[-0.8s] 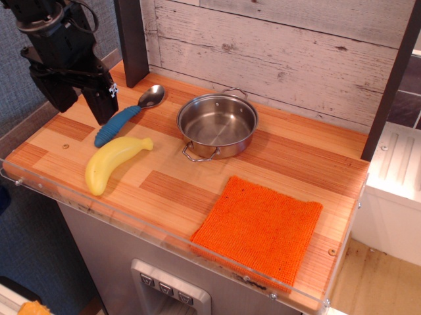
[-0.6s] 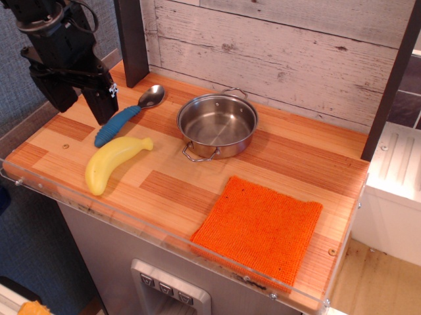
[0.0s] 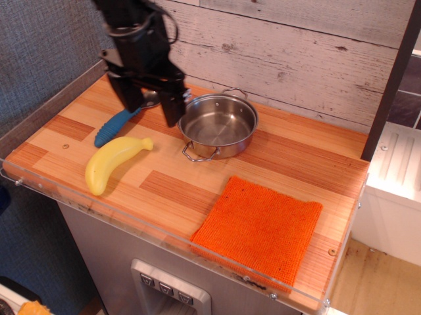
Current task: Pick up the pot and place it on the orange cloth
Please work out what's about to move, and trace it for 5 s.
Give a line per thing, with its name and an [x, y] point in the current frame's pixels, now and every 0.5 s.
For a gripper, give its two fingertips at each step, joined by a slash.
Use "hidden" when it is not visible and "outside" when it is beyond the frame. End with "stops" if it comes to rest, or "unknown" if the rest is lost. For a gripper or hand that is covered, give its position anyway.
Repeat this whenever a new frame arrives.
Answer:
steel pot with two handles: [217, 125] [217, 125] [217, 125] [210, 125] [202, 120] [205, 146] [232, 189] [245, 210] [241, 214] [245, 217] [247, 219]
black robot gripper: [133, 110]/[172, 125] [188, 121]/[228, 138] [227, 137]/[261, 153] [232, 143]/[250, 153] [230, 134]/[236, 137] [233, 164]/[239, 169] [259, 217]/[266, 225] [270, 242]/[277, 251] [263, 246]/[270, 255] [260, 240]/[275, 258] [212, 176]/[245, 202]

